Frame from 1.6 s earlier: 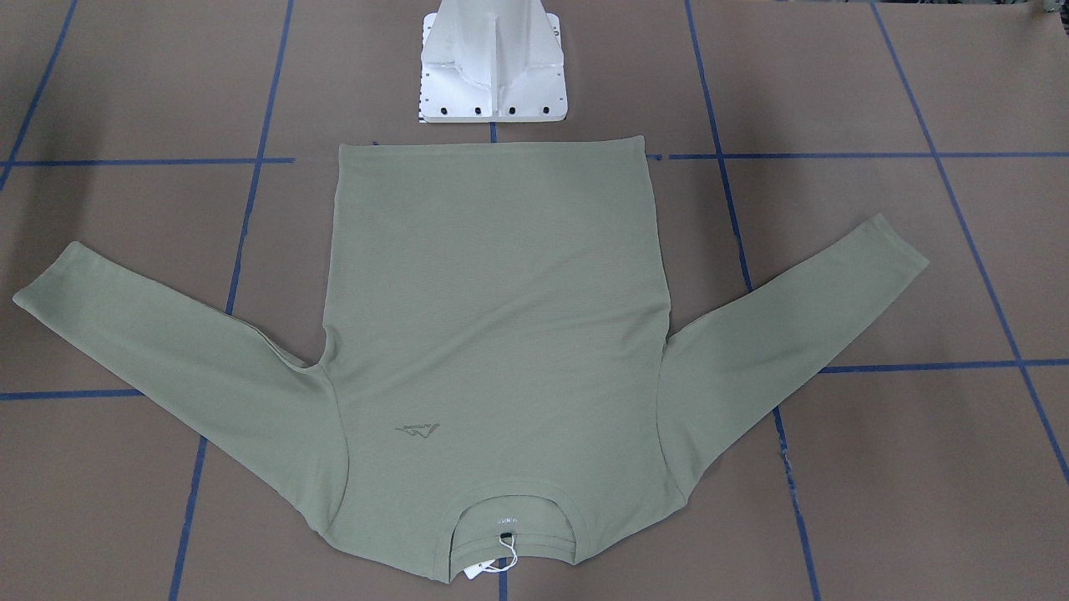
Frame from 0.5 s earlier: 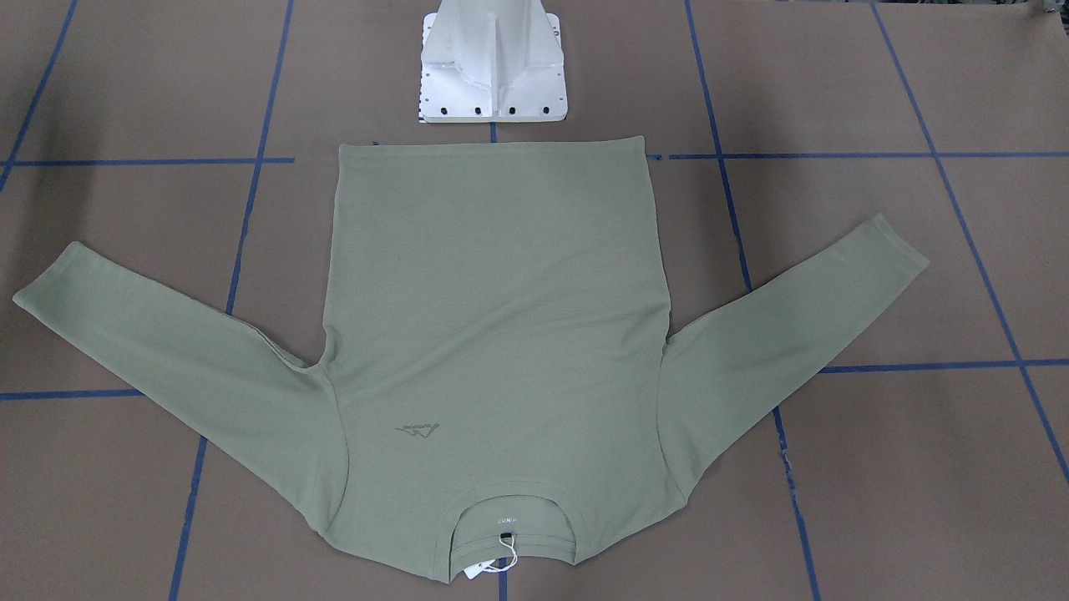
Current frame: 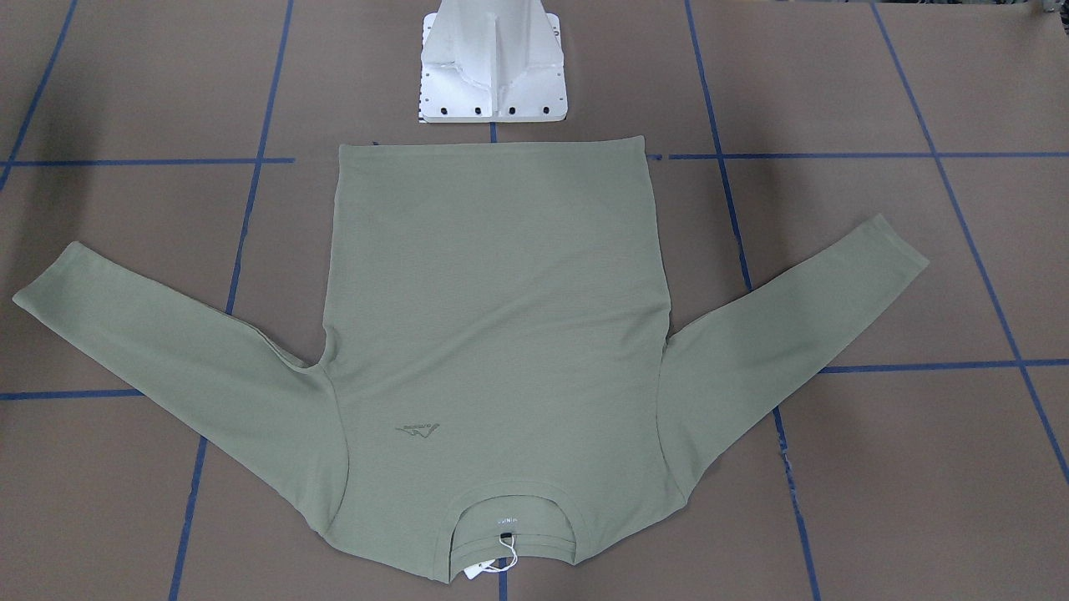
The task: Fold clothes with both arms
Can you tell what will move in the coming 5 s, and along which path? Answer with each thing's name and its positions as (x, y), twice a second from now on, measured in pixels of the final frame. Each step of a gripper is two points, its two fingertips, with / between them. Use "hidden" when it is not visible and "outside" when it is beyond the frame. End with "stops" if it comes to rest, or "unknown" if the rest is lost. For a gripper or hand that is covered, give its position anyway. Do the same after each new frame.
robot's right gripper: outside outside outside outside (16, 295)/outside (39, 301)/(2, 303) (43, 300)/(6, 302) (44, 300)/(8, 302) (42, 303)/(15, 304) (35, 305)/(34, 305) (54, 290)/(53, 291)

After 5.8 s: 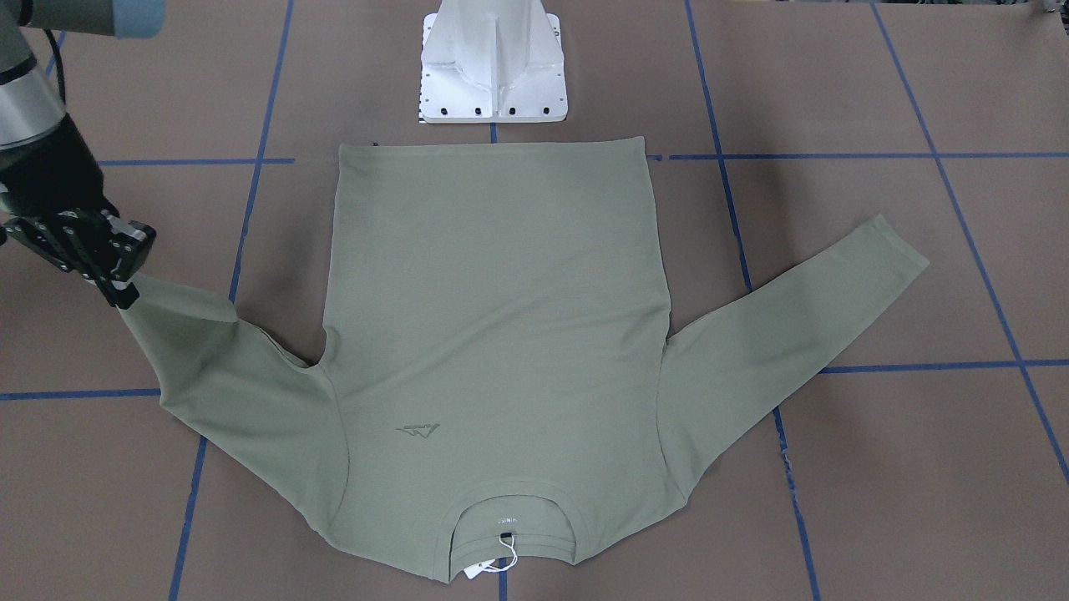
green long-sleeved shirt: (504, 354) (518, 353) (531, 353) (544, 352) stops
robot's left gripper: outside outside outside outside outside outside outside outside (1045, 206)/(976, 185) (930, 221)/(872, 202) (911, 228)/(856, 210)
robot's right gripper: (134, 304)/(132, 303) (403, 409)/(400, 408) (571, 404)/(569, 403) (660, 358)/(658, 357) (690, 339)/(668, 333) (694, 358)/(638, 342) (586, 394)/(495, 375) (276, 375)/(179, 384) (51, 313)/outside (14, 272)/outside (11, 268)/outside

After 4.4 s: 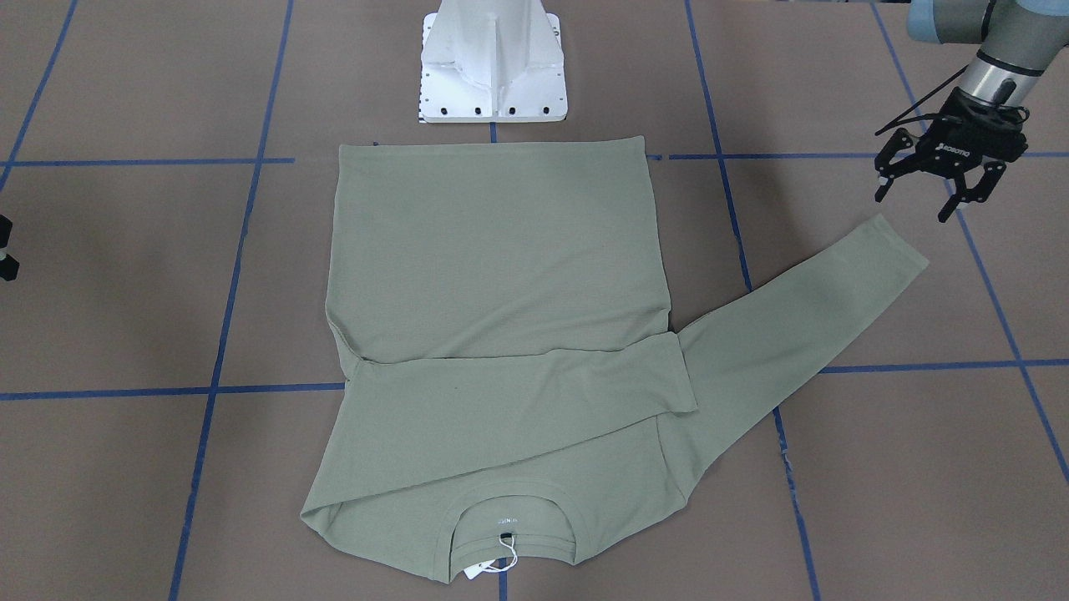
green long-sleeved shirt: (545, 352) (545, 352) (545, 352) (545, 352) (545, 352) (545, 352) (545, 353) (542, 355) (527, 356) (514, 357) (506, 356)
robot's left gripper: (944, 219)/(884, 201) (912, 226)/(857, 209) (910, 230)/(856, 212) (902, 231)/(856, 215) (892, 231)/(862, 221) (883, 230)/(868, 224) (866, 230)/(866, 230) (854, 265)/(853, 265) (801, 339)/(800, 339) (683, 405)/(682, 405) (508, 417)/(507, 417)

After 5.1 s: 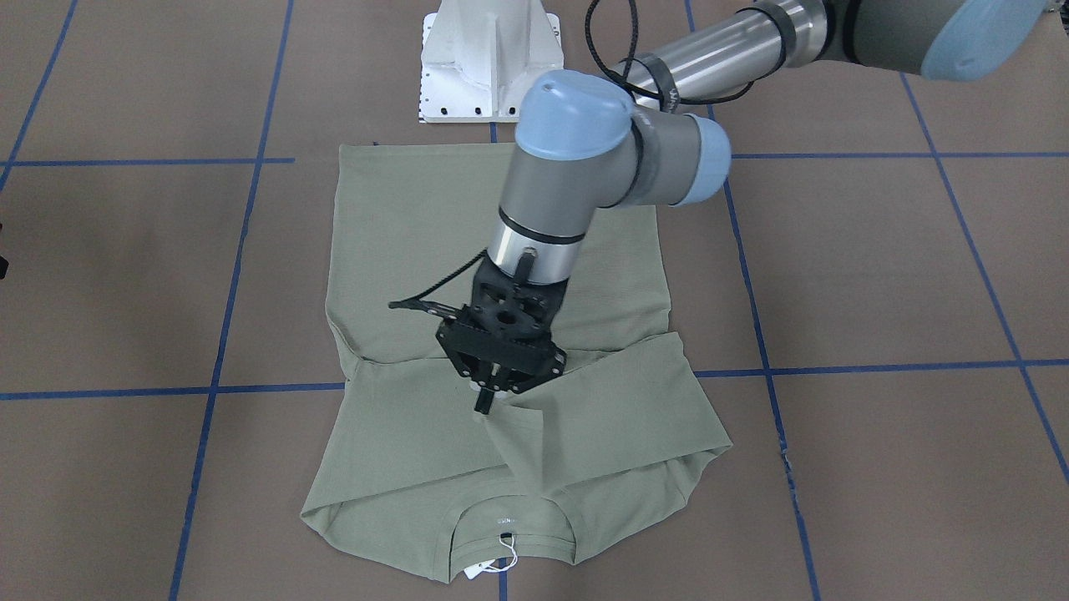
robot's left gripper: (485, 407)/(484, 407) (383, 363)/(382, 363) (391, 366)/(357, 352) (519, 371)/(450, 338) (765, 378)/(691, 338) (905, 373)/(828, 333) (912, 364)/(837, 322) stops
robot's right gripper: (2, 273)/outside outside outside (72, 300)/outside (279, 356)/(193, 356) (429, 383)/(361, 376) (466, 391)/(415, 386) (462, 392)/(419, 390) (459, 396)/(423, 394) (459, 397)/(426, 396) (443, 397)/(443, 397)

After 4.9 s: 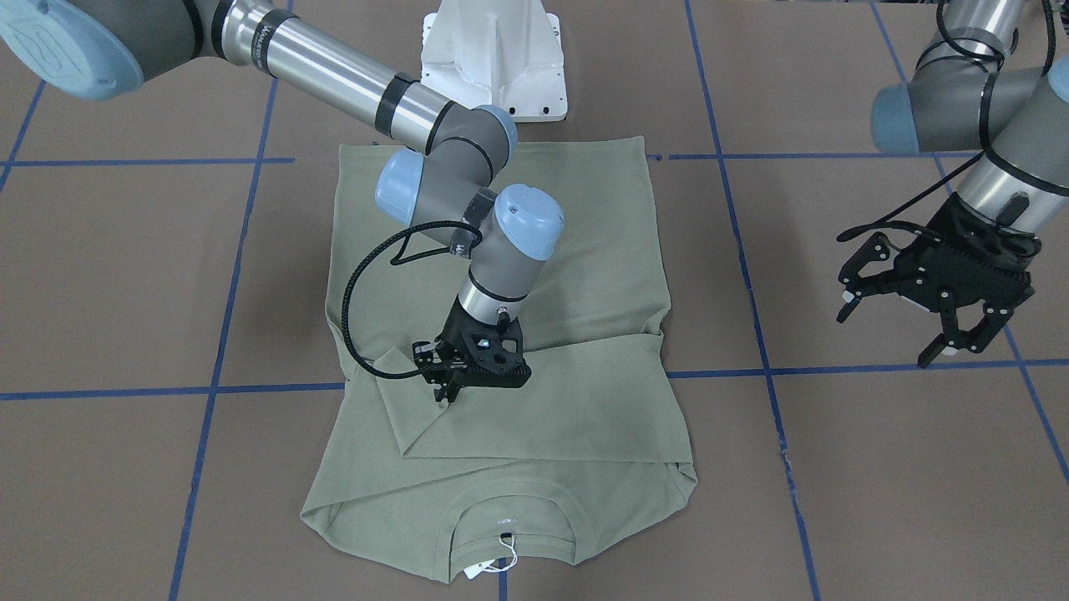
robot's left gripper: (915, 361)/(842, 320) (914, 360)/(841, 320) (913, 359)/(839, 319) (910, 356)/(836, 316) (909, 355)/(835, 315) (894, 338)/(820, 303) (792, 258)/(728, 236) (702, 188)/(654, 172) (663, 147)/(625, 141) (654, 146)/(628, 147) (654, 146)/(628, 148)
robot's right gripper: (443, 397)/(443, 397) (448, 396)/(448, 396) (391, 400)/(391, 400) (334, 424)/(334, 424) (346, 437)/(327, 439) (388, 394)/(318, 400) (338, 268)/(276, 267) (312, 189)/(268, 187) (326, 145)/(290, 143) stops

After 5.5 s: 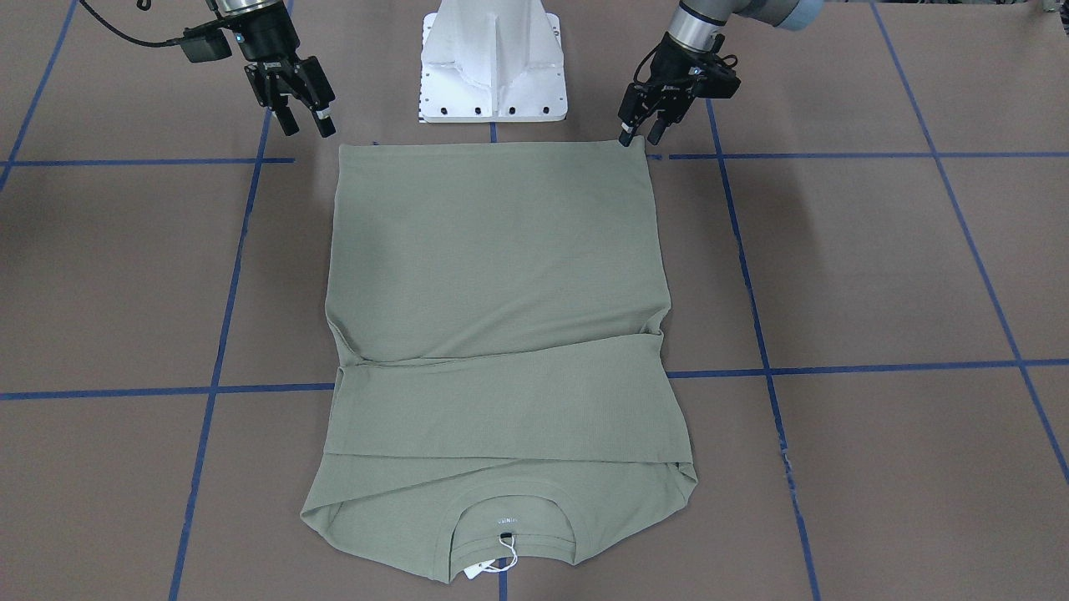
robot's left gripper: (650, 145)/(623, 146) (646, 147)/(620, 149) (645, 146)/(619, 147) (635, 145)/(622, 146) (627, 142)/(626, 142) (618, 132)/(617, 132) (605, 124)/(603, 124) stops
robot's right gripper: (330, 138)/(296, 136) (330, 138)/(296, 136) (329, 139)/(296, 137) (329, 139)/(295, 137) (329, 144)/(296, 141) (325, 149)/(299, 144) (351, 151)/(324, 145) (361, 154)/(334, 146) (361, 157)/(334, 149) stops

